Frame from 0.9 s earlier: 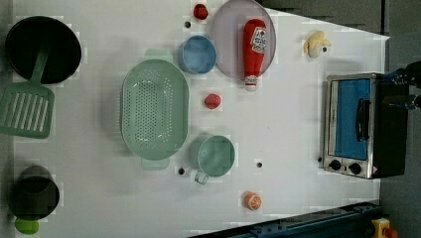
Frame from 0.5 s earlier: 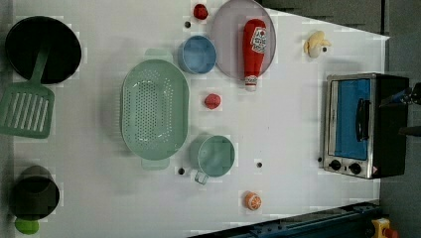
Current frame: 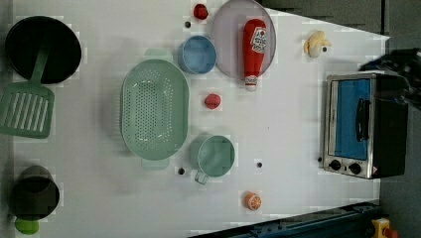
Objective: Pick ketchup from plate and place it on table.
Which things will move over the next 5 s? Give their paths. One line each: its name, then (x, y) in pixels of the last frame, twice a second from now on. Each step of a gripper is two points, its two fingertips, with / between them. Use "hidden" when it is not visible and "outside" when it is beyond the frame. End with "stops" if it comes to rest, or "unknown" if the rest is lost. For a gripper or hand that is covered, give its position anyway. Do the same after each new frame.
red ketchup bottle: (254, 53) (254, 53) (254, 53) (254, 53) (254, 53) (253, 51) (254, 49) (279, 49) (334, 40) (323, 66) (299, 98)
black robot gripper: (359, 68)/(375, 96) (311, 70)/(332, 87) (276, 67)/(299, 76) (258, 59)/(282, 66) (241, 51)/(264, 55) (242, 48)/(261, 52) (244, 47)/(261, 50) (267, 46)/(286, 49) (322, 35)/(345, 43) (315, 60)/(337, 69) (295, 92)/(314, 101)

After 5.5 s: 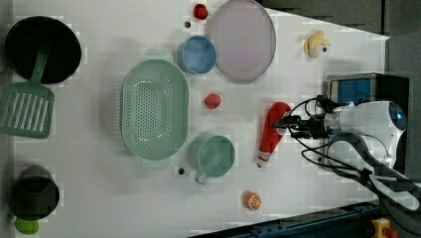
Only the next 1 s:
black robot gripper: (274, 126)/(291, 134) (305, 111)/(325, 125) (371, 100)/(386, 118)

